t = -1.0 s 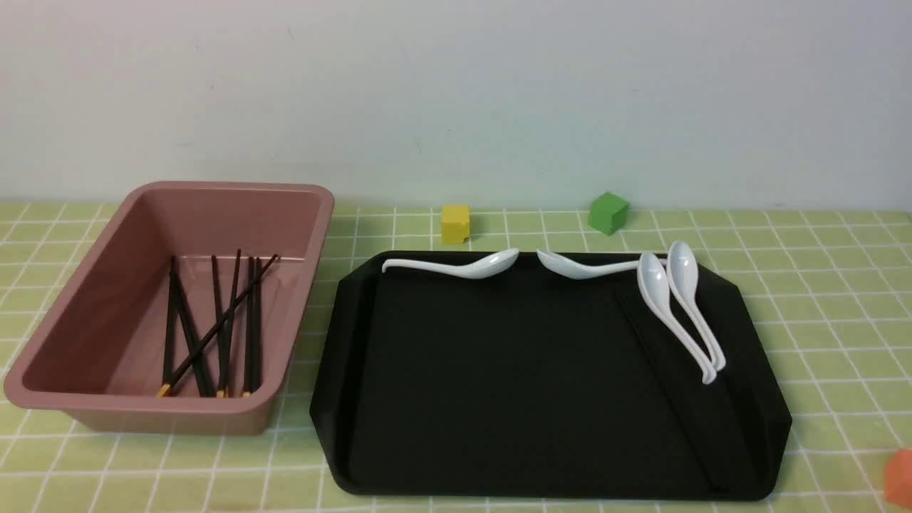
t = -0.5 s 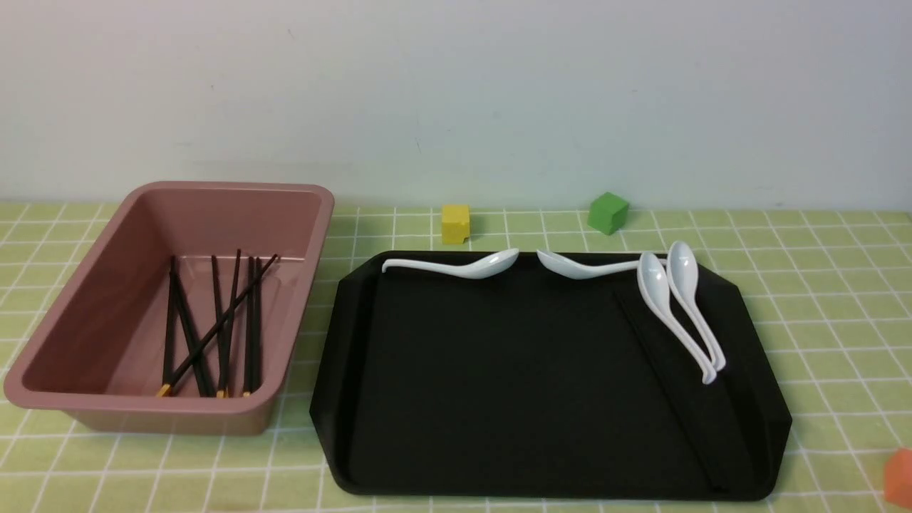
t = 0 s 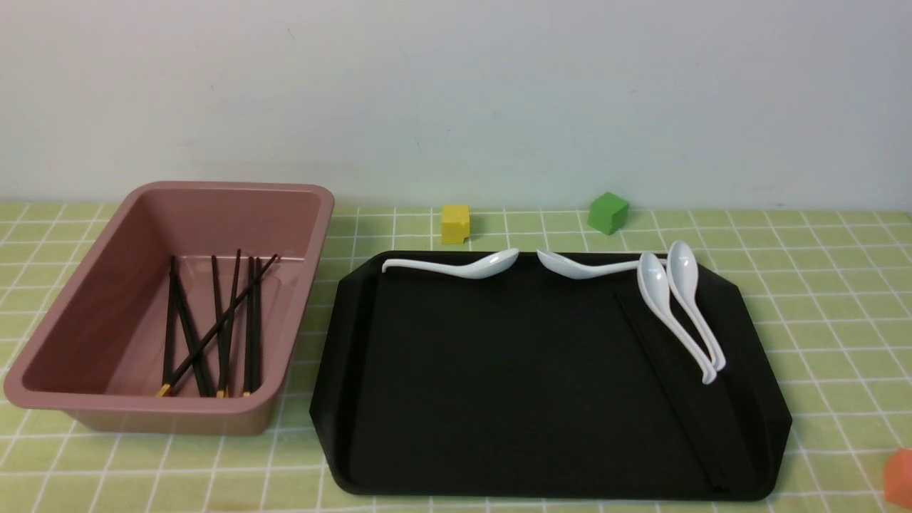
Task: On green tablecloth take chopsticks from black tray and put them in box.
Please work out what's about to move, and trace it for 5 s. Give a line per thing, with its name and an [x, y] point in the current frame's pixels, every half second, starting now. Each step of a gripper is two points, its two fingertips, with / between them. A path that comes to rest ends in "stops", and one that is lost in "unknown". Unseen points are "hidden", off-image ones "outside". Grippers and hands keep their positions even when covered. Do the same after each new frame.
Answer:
black chopsticks: [670, 392] [670, 392] [670, 392] [670, 392] [670, 392] [670, 392] [673, 392] [590, 354] [370, 259] [207, 248] [192, 315]
robot's right gripper: outside outside outside [875, 448]/[877, 448] [748, 448]/[756, 448] [675, 404]/[709, 400] [678, 436]/[705, 433] [712, 414]/[726, 412] [483, 280]/[496, 281] [193, 289]/[214, 286] [233, 305]/[237, 304]

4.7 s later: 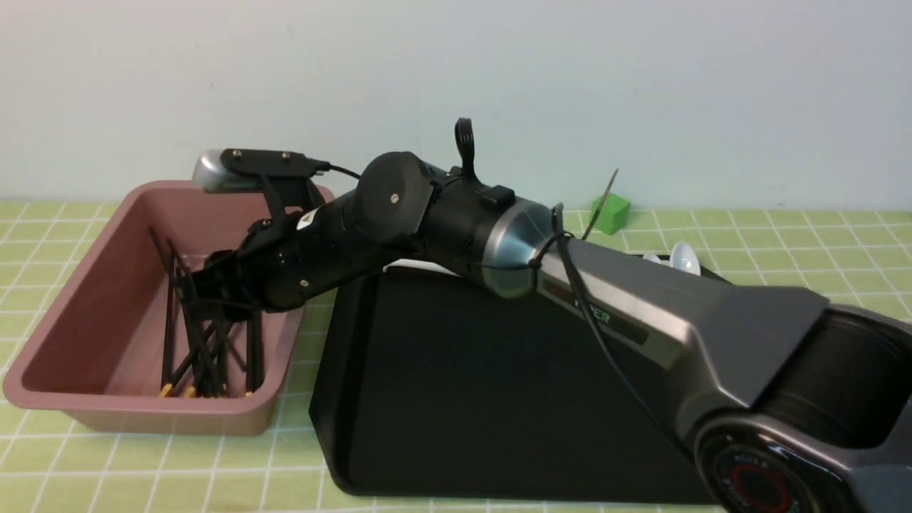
black chopsticks: [188, 311] [194, 318] [200, 325] stops
robot's right gripper: [191, 308]/[223, 302] [316, 219]/[316, 219] [605, 68]/[606, 67] [803, 402]/[804, 401] [773, 433]/[774, 432] [772, 434]/[775, 431] [900, 478]/[905, 476] outside outside outside outside

